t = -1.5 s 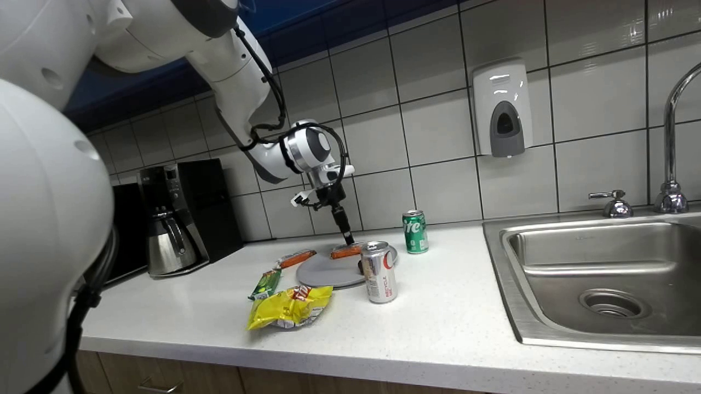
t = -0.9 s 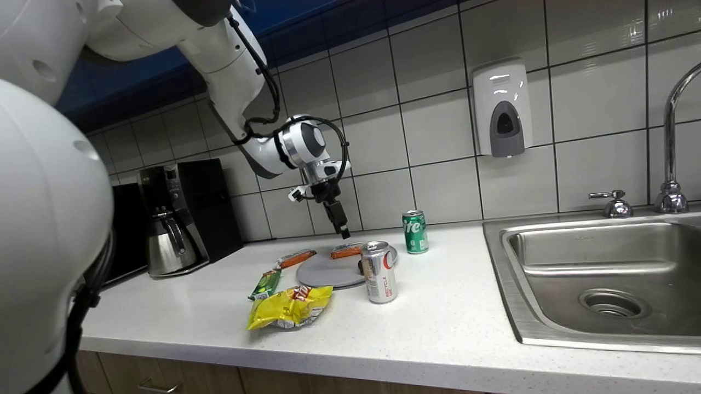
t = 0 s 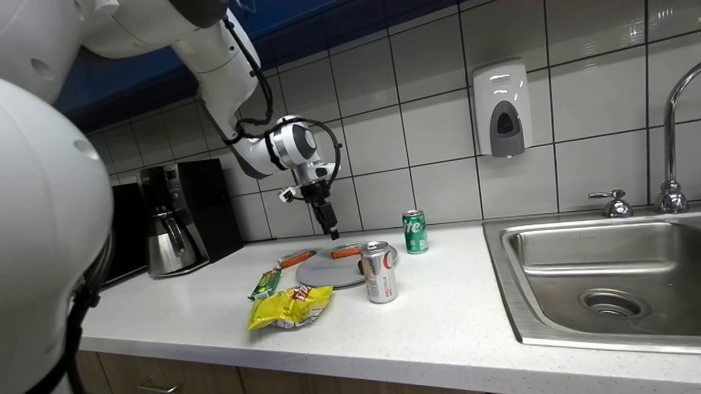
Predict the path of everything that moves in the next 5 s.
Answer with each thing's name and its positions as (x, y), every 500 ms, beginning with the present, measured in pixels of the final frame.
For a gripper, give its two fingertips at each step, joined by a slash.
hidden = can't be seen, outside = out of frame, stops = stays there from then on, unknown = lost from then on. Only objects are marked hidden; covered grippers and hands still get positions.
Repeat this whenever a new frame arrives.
gripper: (337, 238)/(328, 234) (337, 238)/(328, 234) (337, 238)/(328, 234) (337, 238)/(328, 234) (330, 237)/(321, 233) (316, 237)/(307, 232) (307, 243)/(298, 237) (308, 252)/(298, 246) (304, 254)/(293, 248) (301, 258)/(290, 251) (300, 259)/(292, 255)

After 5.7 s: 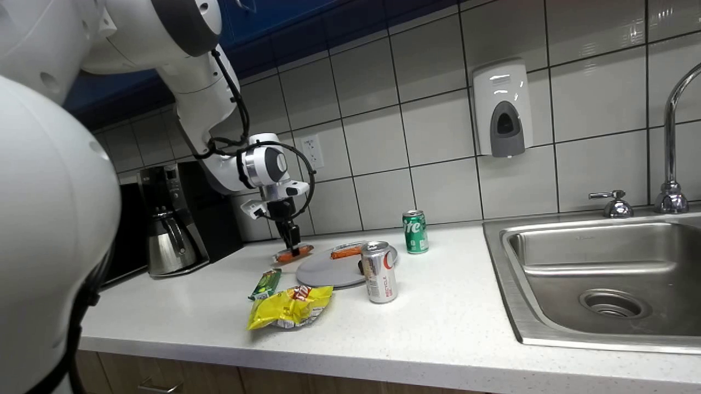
orange snack bar: (292, 255) (295, 244) (305, 239) (308, 239) (310, 244) (316, 250) (325, 252) (331, 257) (334, 264) stops
gripper: (297, 254)/(291, 252) (298, 244)/(293, 242) (309, 240)/(305, 237) (310, 241)/(308, 238) (312, 245)/(312, 242) (317, 251)/(317, 247) (329, 252)/(329, 248) (333, 258)/(333, 254) (332, 256)/(332, 249) (322, 249)/(322, 241) (308, 242)/(303, 236)

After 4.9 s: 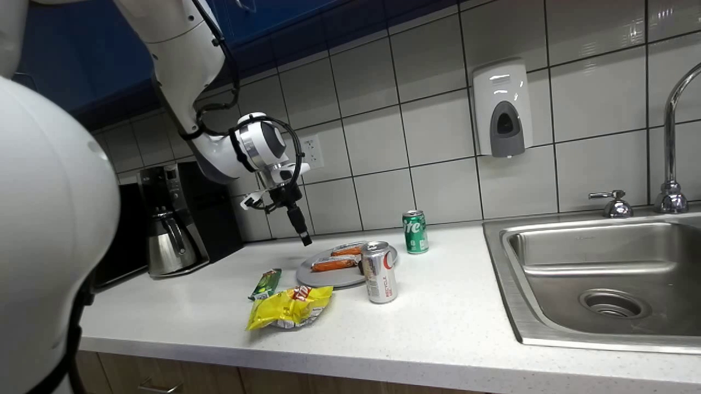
gripper: (310, 243)/(305, 237) (301, 238)/(288, 234) (296, 241)/(276, 240) (285, 251)/(262, 251) (278, 258)/(253, 259) (278, 259)/(252, 261) (278, 261)/(252, 263) (277, 270)/(249, 273) (278, 274)/(248, 278) (280, 277)/(248, 283) (273, 281)/(255, 284)

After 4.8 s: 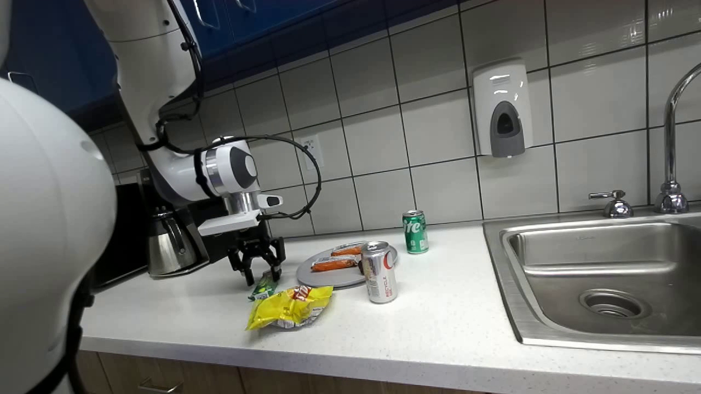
green snack bar: (265, 285) (262, 286) (258, 278) (253, 270) (268, 270) (282, 270) (292, 263) (303, 264) (315, 263) (318, 261) (320, 260)
gripper: (277, 279)/(251, 283) (271, 282)/(257, 284) (265, 275)/(251, 278) (262, 266)/(249, 268) (277, 272)/(265, 273) (290, 268)/(280, 268) (296, 262)/(290, 261) (308, 263)/(304, 261) (318, 264)/(316, 261) (323, 261)/(321, 257) (323, 261)/(322, 256)

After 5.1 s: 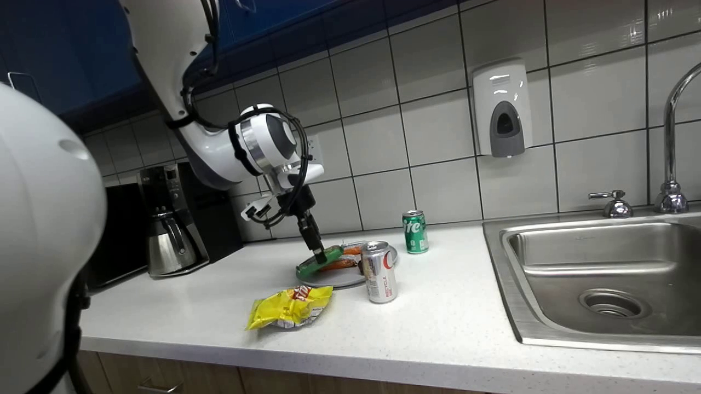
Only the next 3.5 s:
green snack bar: (320, 260) (326, 274) stops
gripper: (323, 261)/(322, 256) (323, 266)/(320, 257) (319, 265)/(315, 255) (308, 257)/(297, 251) (302, 242)/(281, 242) (298, 228)/(271, 233) (295, 224)/(263, 232) (288, 219)/(254, 229)

